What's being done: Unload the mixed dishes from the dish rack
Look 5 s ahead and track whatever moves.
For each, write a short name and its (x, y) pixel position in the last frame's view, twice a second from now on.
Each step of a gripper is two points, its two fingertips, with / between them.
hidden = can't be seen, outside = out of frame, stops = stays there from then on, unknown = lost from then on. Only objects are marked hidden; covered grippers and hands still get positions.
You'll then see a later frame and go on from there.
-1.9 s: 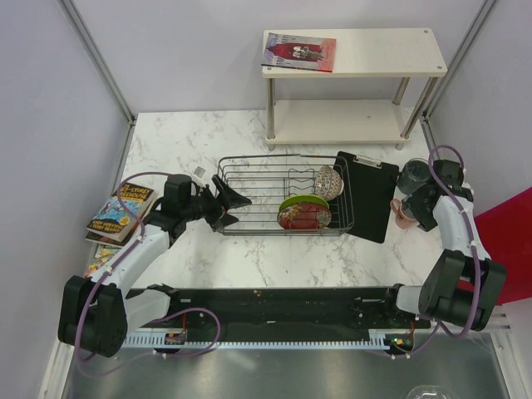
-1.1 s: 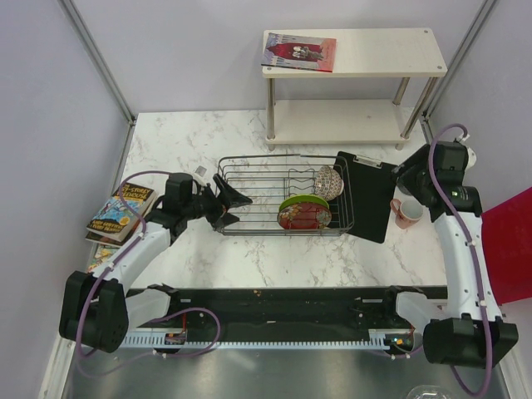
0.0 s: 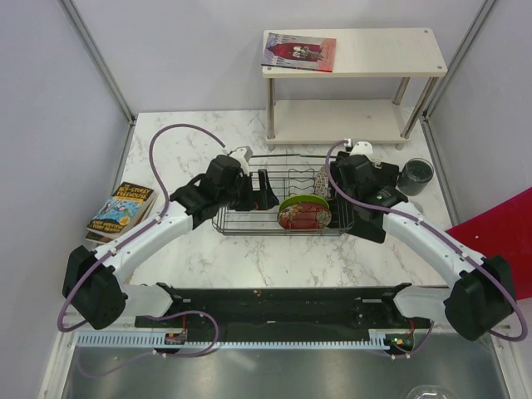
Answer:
patterned bowl: (328, 183) (328, 183) (328, 183) hidden hidden (332, 179) (332, 174) (329, 168) (326, 162) (303, 168) (291, 180)
robot's left gripper: (252, 202)/(277, 202) (246, 215)/(270, 214) (242, 224)/(265, 220) (245, 223)/(267, 219) (248, 224)/(270, 219) (247, 232)/(269, 226) (247, 233)/(269, 228) (247, 235)/(269, 229) (247, 235)/(269, 229) (238, 221)/(260, 215) (216, 203)/(239, 197)
robot's right gripper: (332, 186)/(354, 186) (326, 172)/(346, 172) (333, 176)/(339, 176) (338, 177)/(342, 176) (343, 179)/(346, 179) (342, 179)/(343, 179) (340, 171)/(341, 171) (338, 166)/(339, 166) (342, 161)/(343, 161) (330, 160)/(331, 160) (296, 179)/(297, 179)

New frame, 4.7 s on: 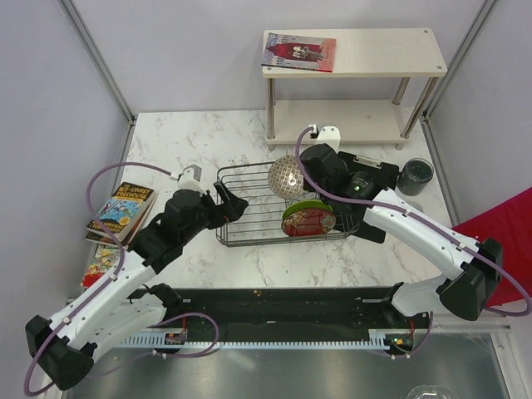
patterned bowl: (288, 177) (294, 183) (295, 192) (283, 203) (272, 205) (266, 207) (252, 195) (212, 150) (195, 152) (193, 153) (189, 153)
robot's left gripper: (223, 210)/(246, 202) (216, 204)/(239, 198) (232, 201)/(254, 198) (245, 195)/(266, 193) (253, 199)/(268, 198) (256, 204)/(256, 204) (250, 203)/(250, 203) (198, 147)/(198, 147) (185, 168)/(185, 168) (184, 154)/(184, 154) (178, 166)/(182, 162)
robot's right gripper: (310, 172)/(310, 172) (306, 177)/(306, 177) (315, 194)/(316, 194) (301, 201)/(302, 201) (289, 199)/(289, 199) (284, 199)/(285, 199) (271, 197)/(300, 192) (304, 183)/(335, 182) (312, 197)/(341, 195) stops

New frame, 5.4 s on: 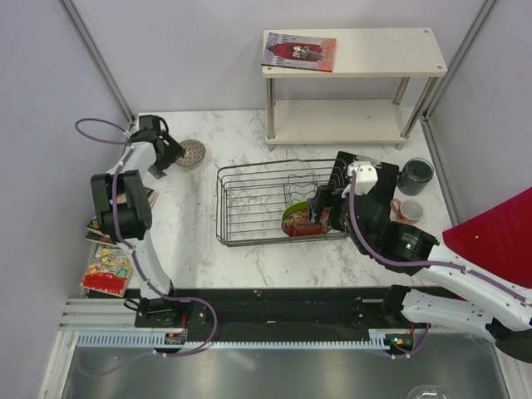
red floral plate: (308, 223) (308, 223) (308, 223) (308, 223) (308, 223) (308, 222) (308, 220) (308, 219) (305, 206) (271, 176) (191, 154)
robot's left gripper: (166, 173)/(182, 157) (210, 141)/(234, 128) (275, 190)/(298, 202) (277, 209)/(287, 220) (282, 211)/(289, 221) (288, 217)/(290, 220) (288, 217)/(288, 217) (290, 217)/(290, 217) (282, 210)/(282, 210) (253, 170)/(253, 170) (184, 173)/(184, 173)
robot's right gripper: (309, 200)/(339, 197) (310, 197)/(342, 195) (343, 182)/(373, 184) (344, 186)/(375, 188) (342, 188)/(373, 190) (339, 189)/(370, 191) (337, 190)/(369, 191) (339, 191)/(370, 193) (339, 192)/(370, 194) stops

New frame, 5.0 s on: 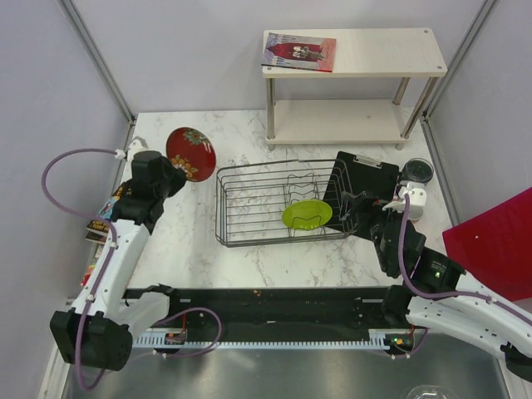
red floral plate: (191, 154) (186, 189) (194, 199) stops
green plate: (307, 214) (307, 214) (307, 214) (307, 214) (307, 214) (307, 214) (307, 214) (307, 214) (306, 215) (306, 214) (277, 183)
robot's left gripper: (184, 173)/(184, 173) (184, 207)/(184, 207) (190, 215)/(192, 212) (188, 226)/(197, 205) (199, 186)/(213, 177) (282, 217)/(290, 229) (289, 200)/(297, 212) (287, 205)/(291, 212) (290, 209)/(290, 210) (286, 209)/(286, 209) (274, 192)/(274, 192)

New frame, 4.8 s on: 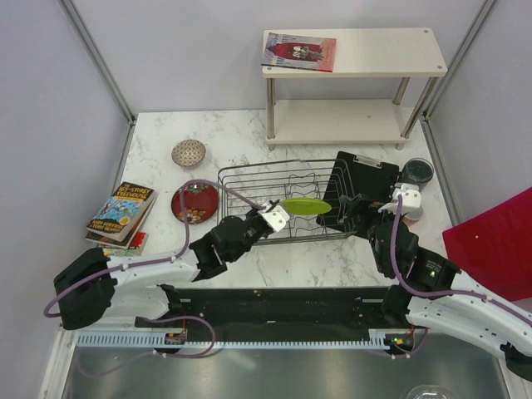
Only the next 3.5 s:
green plate: (305, 206) (222, 138) (197, 182) (195, 199) stops
robot's left gripper: (281, 201)/(281, 201) (205, 152)/(205, 152) (187, 201)/(187, 201) (187, 216)/(187, 216) (187, 219)/(187, 219) (188, 222)/(191, 205) (179, 210)/(185, 186) (196, 191)/(222, 180)
robot's right gripper: (342, 196)/(372, 200) (341, 197)/(371, 200) (345, 199)/(374, 203) (340, 201)/(369, 205) (339, 202)/(368, 205) (340, 202)/(369, 205) (339, 202)/(368, 205) (330, 204)/(360, 206)

